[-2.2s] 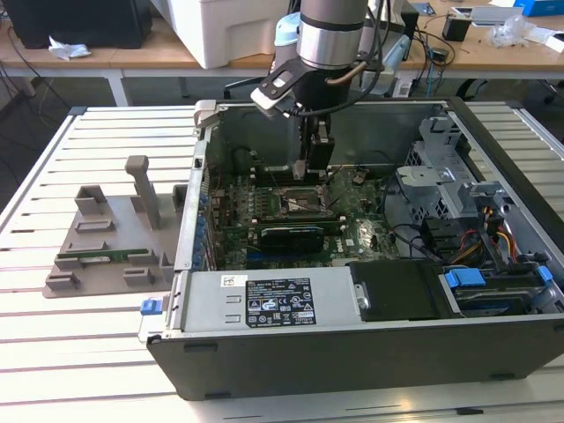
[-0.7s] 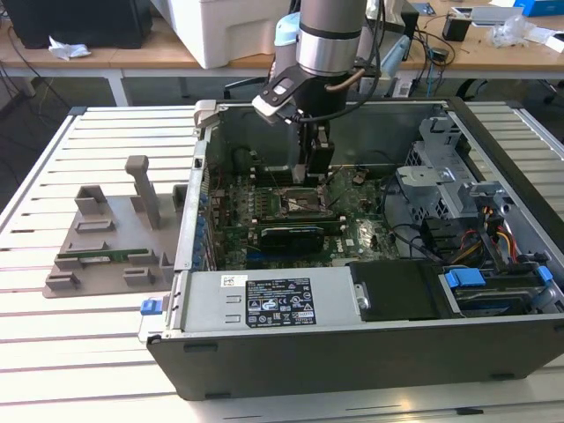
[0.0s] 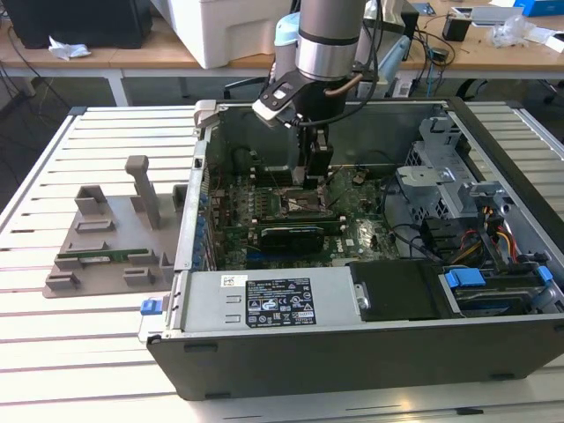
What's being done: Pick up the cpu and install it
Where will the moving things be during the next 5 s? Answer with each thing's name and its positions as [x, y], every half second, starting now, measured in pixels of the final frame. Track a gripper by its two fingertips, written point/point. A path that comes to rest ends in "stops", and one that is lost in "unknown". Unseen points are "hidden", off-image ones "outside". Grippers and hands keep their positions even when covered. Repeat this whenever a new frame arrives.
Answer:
square silver CPU: [305, 176] [304, 177] [304, 180] [303, 183] [303, 187] [302, 194] [302, 198] stops
gripper: [308, 188]/[304, 171] [308, 190]/[303, 172] [307, 193]/[303, 175] [307, 196]/[303, 179] [305, 202]/[301, 185] [303, 210]/[299, 193] stops

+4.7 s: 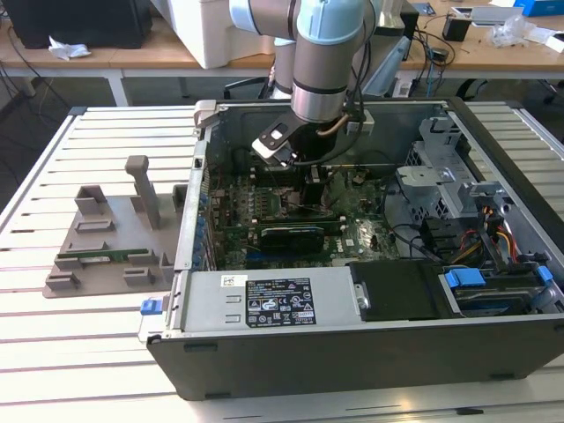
gripper: [303, 213]/[299, 193] [302, 213]/[297, 193] [301, 212]/[297, 192] [301, 211]/[296, 191] [301, 206]/[297, 186] [300, 205]/[298, 196] [299, 200]/[299, 200] [299, 201]/[299, 201] [302, 202]/[302, 202] [307, 201]/[307, 201] [309, 191]/[308, 191]

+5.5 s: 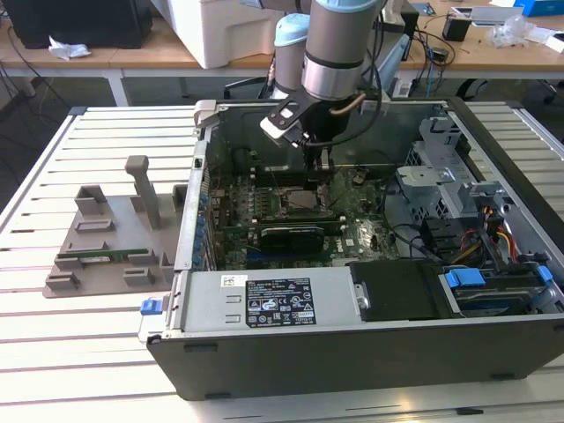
gripper: [309, 188]/[309, 188] [310, 180]/[310, 180] [311, 167]/[311, 167] [312, 157]/[312, 157] [312, 157]/[312, 157] [312, 157]/[312, 157] [312, 157]/[312, 157] [315, 157]/[315, 157] [324, 157]/[324, 156] [334, 156]/[334, 156] [345, 156]/[345, 156]

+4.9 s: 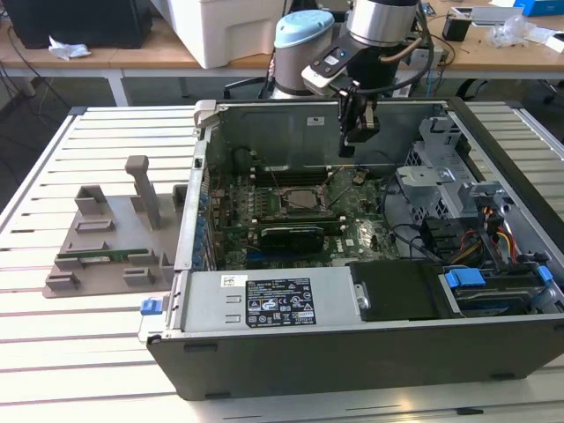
metal CPU socket retention frame: [335, 186] [335, 186] [335, 186] [335, 186] [335, 186] [335, 186] [334, 186] [330, 184] [327, 184] stops
gripper: [342, 156]/[342, 156] [350, 158]/[350, 158] [355, 160]/[355, 159] [357, 162]/[357, 162] [357, 165]/[357, 165] [356, 172]/[356, 172] [352, 176]/[352, 176] [346, 177]/[346, 177] [341, 177]/[341, 177] [338, 177]/[338, 177] [334, 178]/[334, 177]

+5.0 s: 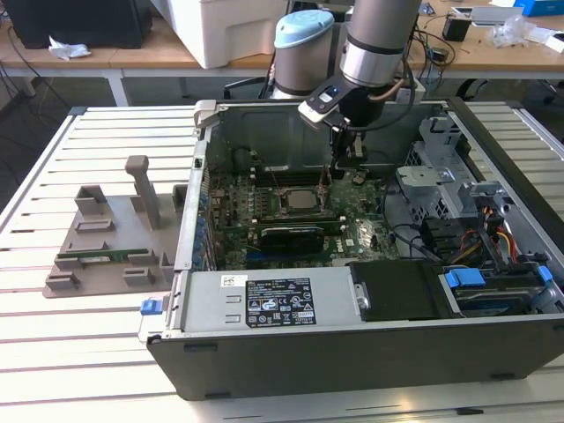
metal CPU socket retention frame: [323, 183] [321, 183] [310, 187] [304, 194] [301, 199] stops
gripper: [334, 178]/[334, 177] [332, 178]/[331, 178] [329, 178]/[329, 178] [317, 184]/[317, 183] [299, 189]/[299, 189] [290, 193]/[290, 193] [285, 195]/[285, 195] [283, 196]/[283, 196] [285, 197]/[285, 197] [290, 197]/[290, 197] [299, 195]/[299, 195]

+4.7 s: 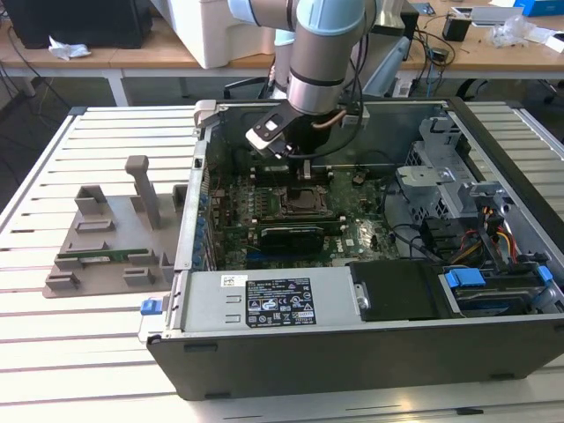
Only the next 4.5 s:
gripper: [292, 195]/[292, 195] [302, 195]/[302, 194] [306, 193]/[306, 193] [307, 182]/[307, 182] [308, 175]/[308, 174] [308, 171]/[308, 171] stops

